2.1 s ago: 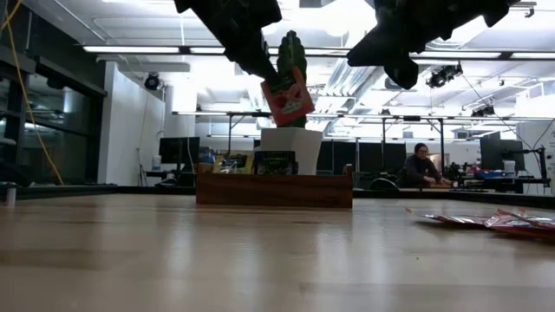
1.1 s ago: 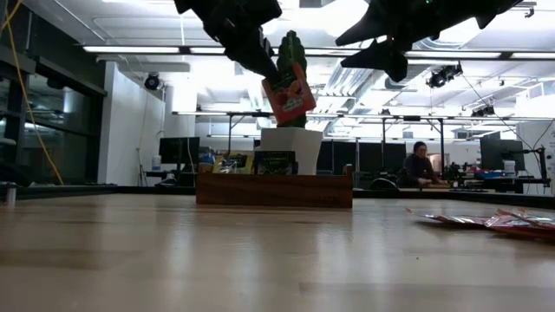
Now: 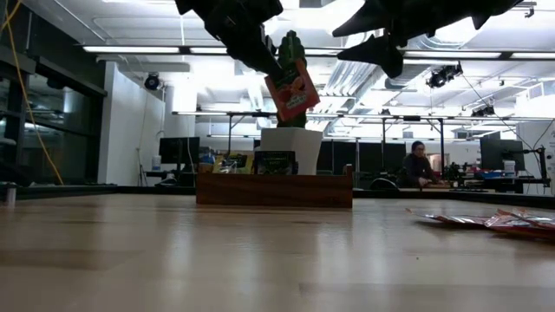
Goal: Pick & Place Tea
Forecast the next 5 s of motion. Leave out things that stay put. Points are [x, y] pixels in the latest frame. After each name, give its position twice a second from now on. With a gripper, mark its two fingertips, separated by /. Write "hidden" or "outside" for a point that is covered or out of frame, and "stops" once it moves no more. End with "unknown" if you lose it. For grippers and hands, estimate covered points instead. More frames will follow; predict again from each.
red tea packet: [292, 90] [290, 90] [288, 92] [287, 94] [289, 95] [290, 95] [296, 103] [309, 121] [311, 133] [322, 148] [321, 156]
robot's left gripper: [283, 60]/[283, 60] [282, 62]/[282, 62] [279, 63]/[279, 63] [278, 64]/[278, 64] [278, 64]/[278, 64] [276, 65]/[276, 65] [275, 76]/[273, 75] [251, 68]/[248, 63] [249, 59]/[245, 51] [255, 45]/[250, 34] [258, 31]/[253, 20]
robot's right gripper: [332, 36]/[337, 57] [302, 49]/[306, 69] [284, 57]/[289, 77] [288, 66]/[292, 79] [289, 70]/[290, 75] [286, 67]/[286, 67] [295, 83]/[295, 83] [306, 99]/[306, 99] [315, 118]/[315, 118] [322, 130]/[322, 130] [319, 144]/[319, 144]

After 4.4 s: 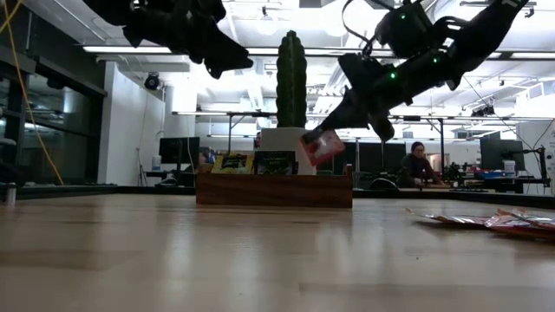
red tea packet: [322, 146] [321, 155] [321, 163] [322, 168] [324, 172] stops
red tea packet: [454, 220] [454, 220] [454, 220] [454, 220] [454, 220] [454, 220] [454, 220] [454, 220] [454, 220] [438, 221] [408, 221]
red tea packet: [531, 220] [531, 220] [531, 220] [531, 220] [531, 220] [531, 220] [531, 220] [531, 220] [531, 220] [526, 223] [493, 224]
red tea packet: [534, 229] [534, 229] [534, 229] [534, 229] [534, 229] [534, 229] [534, 229] [534, 229] [534, 229] [532, 231] [505, 234]
robot's left gripper: [253, 48]/[249, 38] [258, 32]/[253, 21] [257, 27]/[251, 16] [254, 22]/[245, 10] [240, 28]/[230, 17] [240, 31]/[229, 14] [306, 31]/[305, 4] [358, 81]/[366, 54] [394, 127]/[409, 95] [372, 194]/[394, 167] [361, 203]/[385, 176]
robot's right gripper: [322, 128]/[322, 128] [321, 139]/[321, 139] [319, 148]/[319, 148] [315, 145]/[322, 152] [335, 116]/[342, 126] [400, 73]/[403, 88] [448, 98]/[442, 113] [478, 175]/[477, 176] [480, 204]/[480, 204] [474, 225]/[474, 225] [437, 224]/[437, 224]

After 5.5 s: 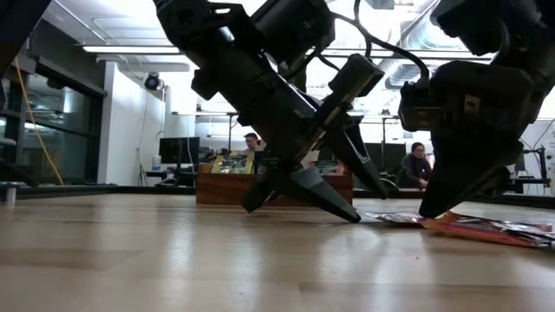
red tea packet: [401, 218] [401, 218] [401, 217] [373, 193] [340, 126] [324, 91] [318, 89] stops
red tea packet: [480, 223] [478, 222] [477, 221] [471, 224] stops
robot's left gripper: [351, 209]/[378, 186] [353, 205]/[380, 183] [363, 198]/[364, 197] [354, 171]/[354, 171] [316, 92]/[316, 92] [306, 51]/[306, 51] stops
robot's right gripper: [427, 221]/[427, 221] [408, 210]/[408, 210] [406, 208]/[406, 208] [382, 142]/[382, 142] [365, 45]/[365, 46] [352, 15]/[347, 38] [332, 39]/[330, 64] [318, 54]/[319, 74] [317, 59]/[317, 71] [317, 65]/[317, 65] [317, 68]/[317, 68]

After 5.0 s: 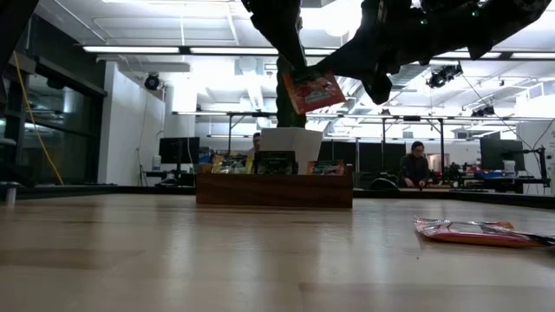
red tea packet: [314, 89] [320, 106] [329, 117] [331, 127] [329, 137] [324, 154] [324, 158] [323, 157] [323, 155] [323, 166] [323, 169]
robot's left gripper: [303, 53]/[303, 53] [299, 58]/[296, 56] [272, 50]/[270, 48] [254, 52]/[251, 39] [258, 37]/[256, 18] [261, 29]/[259, 8] [261, 28]/[259, 8] [261, 28]/[259, 7] [262, 25]/[260, 4] stops
robot's right gripper: [317, 68]/[317, 68] [321, 80]/[321, 80] [330, 96]/[330, 96] [329, 103]/[329, 103] [334, 117]/[334, 117] [326, 139]/[326, 139] [327, 140]/[327, 140] [327, 138]/[327, 138] [326, 136]/[326, 136] [324, 148]/[324, 148] [322, 149]/[326, 154]

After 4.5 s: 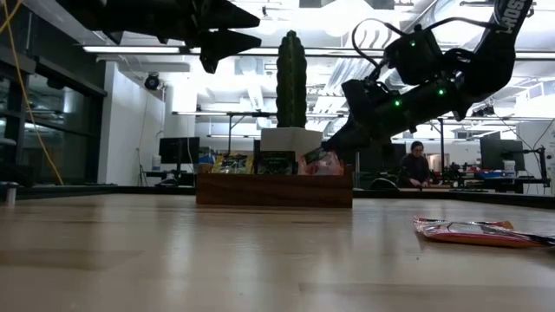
red tea packet: [468, 227] [468, 227] [468, 227] [468, 227] [468, 227] [468, 227] [468, 227] [468, 227] [476, 226] stops
red tea packet: [484, 236] [484, 236] [484, 236] [484, 236] [484, 236] [484, 236] [484, 236] [484, 236] [493, 238] stops
robot's left gripper: [262, 23]/[260, 2] [262, 24]/[260, 3] [262, 23]/[259, 2] [264, 40]/[257, 14] [338, 49]/[336, 13] [417, 140]/[419, 139] [465, 122]/[465, 122] [471, 133]/[471, 133] [471, 186]/[471, 186] [437, 271]/[437, 271] [432, 283]/[432, 283]
robot's right gripper: [324, 148]/[324, 148] [322, 149]/[326, 154] [330, 111]/[335, 123] [396, 114]/[396, 115] [439, 137]/[439, 138] [466, 151]/[465, 152] [467, 151]/[464, 155] [458, 149]/[457, 152] [457, 148]/[456, 151] [463, 134]/[461, 152] [491, 172]/[491, 212]

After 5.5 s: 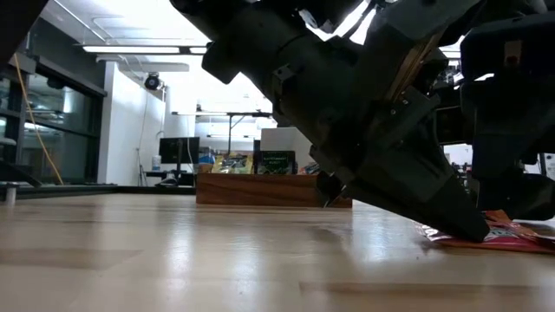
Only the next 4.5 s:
red tea packet: [477, 224] [478, 224] [472, 218] [437, 188] [402, 159] [368, 136] [333, 143] [321, 151] [324, 159] [326, 173]
red tea packet: [493, 240] [494, 240] [499, 240] [518, 243] [538, 246] [553, 248] stops
robot's left gripper: [432, 282]/[432, 282] [433, 281]/[433, 281] [444, 272]/[445, 272] [364, 168]/[373, 163] [267, 98]/[268, 95] [219, 95]/[222, 82] [207, 81]/[208, 64] [200, 81]/[200, 64] stops
robot's right gripper: [488, 187]/[490, 236] [486, 205]/[488, 229] [484, 220]/[484, 220] [472, 221]/[472, 221] [440, 186]/[440, 186] [379, 105]/[379, 105] [335, 105]/[335, 105] [336, 151]/[336, 151] [337, 154]/[337, 154] [334, 154]/[334, 155]

